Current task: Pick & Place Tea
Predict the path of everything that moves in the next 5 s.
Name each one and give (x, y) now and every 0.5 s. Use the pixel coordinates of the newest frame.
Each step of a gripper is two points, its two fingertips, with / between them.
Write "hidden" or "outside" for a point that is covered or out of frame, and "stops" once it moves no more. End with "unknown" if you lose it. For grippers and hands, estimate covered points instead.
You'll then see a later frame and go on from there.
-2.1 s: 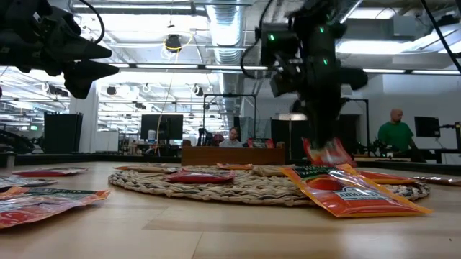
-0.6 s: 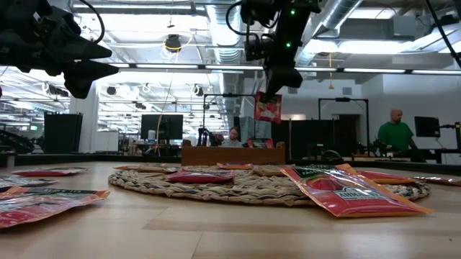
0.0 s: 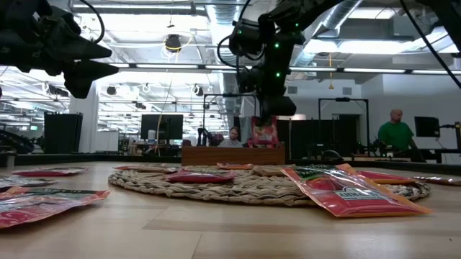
red tea packet: (264, 131) (264, 143) (267, 146) (269, 146) (269, 146) (267, 151) stops
robot's left gripper: (118, 69)/(111, 55) (118, 70)/(111, 56) (118, 70)/(111, 56) (118, 70)/(111, 56) (118, 70)/(111, 56) (118, 70)/(111, 56) (118, 70)/(111, 55) (118, 68)/(111, 54) (109, 17)/outside (114, 28)/(103, 3) (125, 61)/(118, 44)
robot's right gripper: (261, 121)/(261, 121) (263, 133)/(263, 133) (265, 137)/(265, 137) (266, 137)/(266, 137) (267, 138)/(267, 136) (276, 133)/(272, 125) (281, 54)/(280, 49) (332, 21)/(329, 24) (356, 42)/(356, 50) (364, 36)/(364, 47) (375, 21)/(373, 34)

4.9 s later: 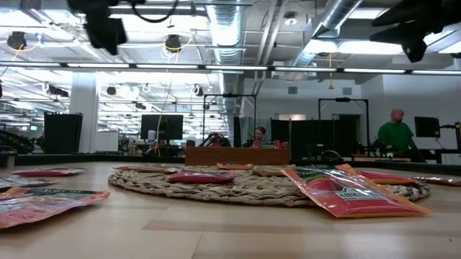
robot's left gripper: (118, 54)/(111, 37) (127, 79)/(121, 65) (111, 88)/(106, 79) (97, 93)/(95, 86) (96, 95)/(94, 88) (82, 121)/(81, 118) (70, 132)/(68, 128) (62, 133)/(54, 128) (75, 135)/(65, 131) (69, 148)/(58, 145) (73, 159)/(62, 156)
robot's right gripper: (372, 25)/(370, 38) (380, 15)/(377, 29) (354, 13)/(351, 25) outside/(354, 4) outside/(368, 12) (375, 18)/(368, 32) stops

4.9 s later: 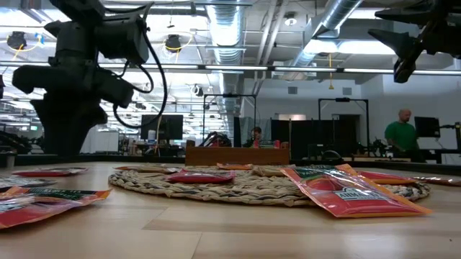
red tea packet: (50, 172) (50, 172) (50, 171) (50, 170) (57, 168) (91, 140) (191, 62) (233, 49) (247, 47) stops
robot's left gripper: (72, 159)/(61, 156) (77, 159)/(67, 158) (70, 163)/(60, 162) (61, 178)/(50, 178) (60, 174)/(59, 174) (101, 138)/(101, 138) (199, 52)/(199, 52) (238, 54)/(238, 54) (247, 47)/(247, 47) (244, 49)/(244, 49) (244, 50)/(244, 50)
robot's right gripper: (375, 17)/(368, 31) (375, 17)/(368, 31) (375, 17)/(368, 31) (375, 16)/(369, 30) (375, 15)/(369, 30) (374, 19)/(368, 33) (364, 27)/(359, 43) (321, 9)/(321, 34) (278, 20)/(281, 41) (252, 24)/(254, 44) (248, 40)/(250, 54)

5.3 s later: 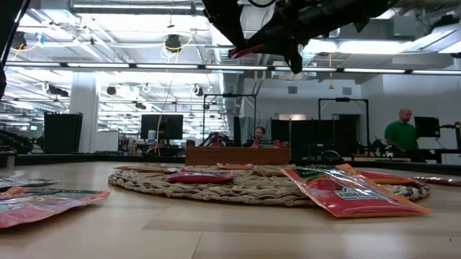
red tea packet: (246, 50) (245, 50) (245, 51) (249, 57) (251, 67) (257, 80) (259, 116) (264, 129) (269, 135) stops
robot's left gripper: (244, 50)/(244, 50) (245, 50)/(245, 50) (244, 50)/(244, 50) (243, 49)/(244, 50) (203, 52)/(204, 55) (173, 55)/(173, 55) (156, 60)/(158, 49) (143, 61)/(144, 45) (143, 64)/(144, 48) (145, 61)/(146, 45) (146, 58)/(147, 42)
robot's right gripper: (249, 44)/(250, 50) (250, 48)/(250, 48) (250, 51)/(250, 51) (251, 54)/(251, 54) (254, 61)/(254, 61) (262, 72)/(262, 72) (260, 115)/(260, 115) (265, 119)/(265, 119) (270, 122)/(270, 122) stops

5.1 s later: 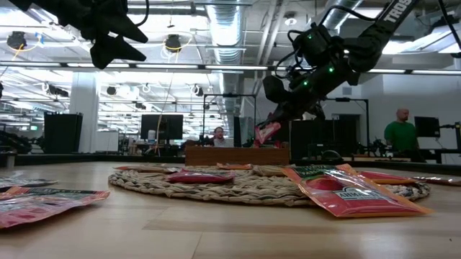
red tea packet: (267, 132) (262, 142) (264, 145) (265, 146) (265, 149) stops
robot's left gripper: (146, 58)/(147, 42) (148, 55)/(148, 38) (148, 55)/(148, 38) (148, 55)/(147, 38) (148, 55)/(148, 38) (148, 55)/(147, 38) (149, 56)/(149, 39) (159, 67)/(159, 50) (162, 73)/(163, 56) (163, 70)/(163, 52) (162, 69)/(162, 50)
robot's right gripper: (271, 121)/(271, 121) (265, 134)/(265, 134) (267, 136)/(267, 136) (267, 136)/(268, 136) (265, 135)/(270, 137) (264, 121)/(269, 123) (257, 132)/(258, 133) (260, 142)/(260, 142) (265, 144)/(265, 144) (258, 132)/(258, 132) (275, 69)/(275, 69)

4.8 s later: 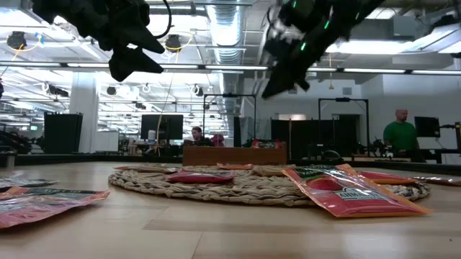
orange Ahmad tea packet: (351, 191) (351, 191) (351, 191) (351, 191) (351, 191) (351, 191) (351, 191) (351, 191) (355, 192) (364, 193) (366, 194)
robot's left gripper: (163, 70)/(163, 52) (162, 65)/(161, 43) (183, 38)/(180, 10) (207, 50)/(207, 25) (199, 85)/(198, 51) (214, 123)/(216, 110) (210, 140)/(208, 133) (210, 156)/(208, 153) (206, 172)/(205, 170) (207, 179)/(205, 179) (206, 180)/(205, 180)
robot's right gripper: (262, 97)/(262, 97) (310, 34)/(310, 35) (359, 19)/(359, 19) (367, 21)/(367, 21) (369, 20)/(369, 20) (368, 26)/(368, 26) (368, 27)/(368, 27) stops

